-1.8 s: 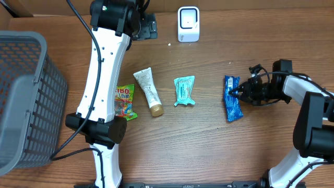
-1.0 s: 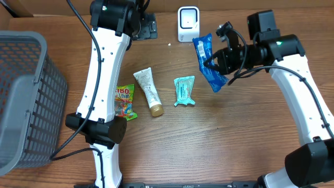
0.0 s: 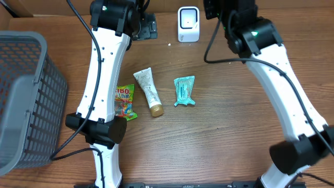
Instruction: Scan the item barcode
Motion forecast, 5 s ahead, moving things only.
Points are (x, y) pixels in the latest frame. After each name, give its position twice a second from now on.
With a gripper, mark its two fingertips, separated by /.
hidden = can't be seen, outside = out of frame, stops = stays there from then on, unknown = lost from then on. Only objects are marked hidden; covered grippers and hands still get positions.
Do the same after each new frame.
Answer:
blue snack packet: hidden (208, 11) (202, 11) (198, 14) (200, 15) (199, 20) (223, 41) (266, 73) (276, 84) (264, 83) (260, 82)
robot's right gripper: outside (206, 4)/(206, 4) (204, 5)/(204, 5) (197, 12)/(197, 12) (205, 12)/(205, 12) (203, 14)/(203, 14) (207, 27)/(207, 27) (275, 72)/(275, 72) (262, 74)/(281, 87) (244, 63)/(258, 78) (221, 69)/(240, 77)

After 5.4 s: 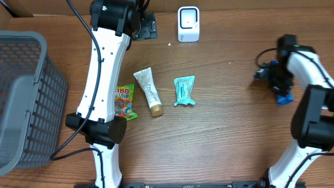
teal wipes packet: (184, 91) (184, 91) hidden hidden hidden (178, 87) (182, 89) (185, 91) (185, 86) (188, 85) (190, 85)
robot's right gripper: (257, 81)/(276, 93) (217, 78)/(234, 83) (172, 90)/(188, 85) (179, 95)/(189, 91) (180, 93)/(180, 93) (181, 89)/(182, 90) (201, 83)/(216, 88) (180, 95)/(182, 96) (178, 100)/(178, 100) (204, 88)/(209, 89) (192, 76)/(207, 73)

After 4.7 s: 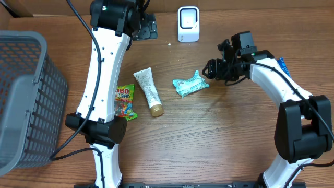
teal wipes packet: (190, 85) (190, 85) (187, 85) (188, 84) (199, 69) (211, 46) (209, 27) (194, 5) hidden (192, 9) (193, 13)
robot's right gripper: (203, 73)/(217, 75) (190, 82)/(205, 79) (185, 86)/(198, 81) (188, 84)/(189, 84) (205, 62)/(205, 62) (221, 47)/(222, 46) (223, 30)/(224, 30) (208, 3)/(209, 2) outside (193, 14)/(193, 13) (200, 11)/(200, 11)

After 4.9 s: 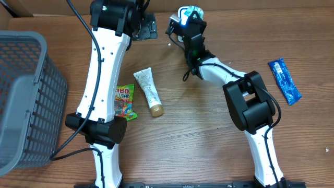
teal wipes packet: (193, 15) (193, 8) (193, 8) (190, 12) hidden (243, 52) (265, 62) (287, 73) (300, 79) stops
robot's left gripper: (118, 34)/(148, 30) (118, 34)/(148, 30) (118, 34)/(148, 30) (118, 34)/(148, 30) (118, 34)/(148, 30) (118, 34)/(148, 30) (118, 34)/(148, 30) (116, 35)/(146, 30) (58, 50)/(88, 36) stops
robot's right gripper: (197, 15)/(197, 14) (197, 8)/(197, 8) (198, 8)/(198, 8) (192, 14)/(192, 13) (189, 39)/(190, 39) (256, 54)/(256, 54) (309, 75)/(310, 80) (300, 51)/(310, 74) (203, 44)/(220, 50) (153, 81)/(169, 81) (151, 106)/(165, 104)

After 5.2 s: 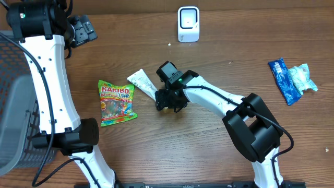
white tube with gold cap: (150, 90) (162, 88) (164, 89) (164, 88) (186, 83) (179, 74) hidden hidden hidden (204, 9) (205, 10)
robot's right gripper: (158, 105)/(173, 105) (191, 62)/(208, 66) (169, 76)/(183, 80) (167, 88)/(167, 88) (185, 84)/(186, 84) (178, 71)/(178, 71) (176, 71)/(176, 71) (203, 43)/(204, 43) outside (206, 13)/(206, 13) (204, 12)/(204, 11)

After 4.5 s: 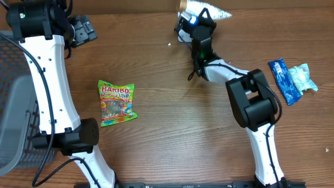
white tube with gold cap: (204, 9) (205, 10) (206, 11) (202, 11) (189, 22) (217, 54) (271, 74) (275, 79) stops
robot's right gripper: (206, 13)/(206, 13) (204, 12)/(204, 11) (210, 13)/(210, 13) (205, 12)/(205, 12) (187, 20)/(188, 19) (218, 56)/(219, 56) (271, 71)/(272, 71) (261, 78)/(287, 78) (222, 47)/(240, 56) (134, 81)/(151, 80) (122, 112)/(136, 108)

